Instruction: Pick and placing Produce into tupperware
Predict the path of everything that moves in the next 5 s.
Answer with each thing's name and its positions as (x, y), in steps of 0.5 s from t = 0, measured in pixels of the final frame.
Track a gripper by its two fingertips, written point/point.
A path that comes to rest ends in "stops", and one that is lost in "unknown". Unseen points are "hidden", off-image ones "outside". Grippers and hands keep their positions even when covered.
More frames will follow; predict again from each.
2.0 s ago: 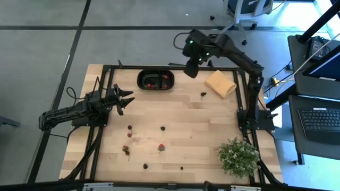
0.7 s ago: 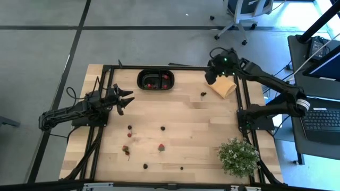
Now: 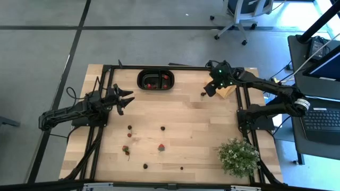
robot's right gripper: (204, 89)/(209, 84) (201, 93)/(206, 87) (200, 97)/(206, 92) (199, 98)/(205, 93) (201, 97)/(204, 94) (197, 92)/(200, 90) (180, 72)/(182, 69) (169, 66)/(171, 63) (158, 73)/(160, 70) (149, 77)/(151, 75) (150, 83)/(152, 80)

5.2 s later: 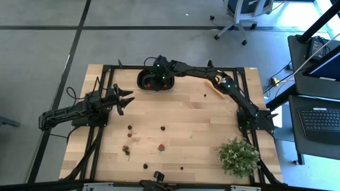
robot's right gripper: (151, 83)/(152, 80) (151, 83)/(152, 80) (150, 83)/(152, 80) (154, 82)/(156, 78) (168, 89)/(169, 85) (182, 95)/(182, 90) (197, 93)/(200, 89) (200, 92)/(206, 88) (201, 97)/(207, 93) (203, 98)/(207, 95) (204, 98)/(205, 96)

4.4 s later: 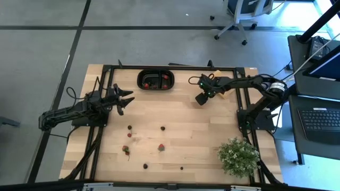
robot's right gripper: (202, 99)/(207, 95) (204, 98)/(206, 96) (197, 94)/(198, 92) (176, 69)/(177, 68) (159, 69)/(160, 68) (154, 79)/(154, 77) (154, 81)/(155, 80) (154, 81)/(155, 79) (154, 81)/(155, 79) (154, 82)/(156, 78) (162, 98)/(160, 92)

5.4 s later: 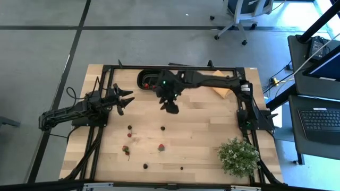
robot's right gripper: (161, 110)/(160, 105) (159, 124)/(159, 118) (168, 142)/(169, 136) (178, 163)/(177, 156) (181, 170)/(180, 162) (181, 173)/(180, 166) (183, 170)/(183, 168) (182, 167)/(182, 165) (171, 137)/(171, 135) (153, 87)/(154, 85) (151, 75)/(153, 74)

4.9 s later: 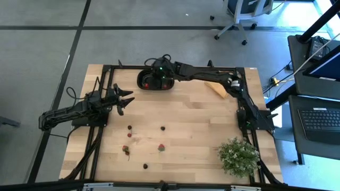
robot's left gripper: (133, 92)/(135, 98) (133, 92)/(135, 98) (133, 92)/(135, 98) (133, 92)/(135, 98) (134, 94)/(135, 99) (134, 94)/(134, 100) (130, 91)/(131, 97) (133, 104)/(133, 110) (135, 120)/(133, 126) stops
robot's right gripper: (151, 74)/(152, 72) (153, 83)/(154, 82) (152, 83)/(153, 82) (152, 84)/(153, 81) (155, 87)/(157, 83) (176, 92)/(177, 87) (204, 93)/(205, 88) (206, 91)/(206, 86) (202, 94)/(203, 90) (199, 96)/(200, 92) (199, 96)/(200, 91)

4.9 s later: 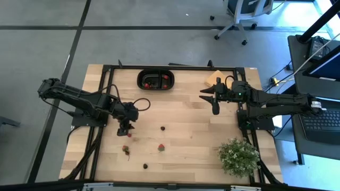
robot's left gripper: (135, 122)/(134, 128) (133, 122)/(132, 128) (132, 123)/(130, 128) (131, 123)/(129, 128) (132, 124)/(129, 129) (131, 124)/(129, 127) (142, 112)/(141, 116) (155, 76)/(157, 79) stops

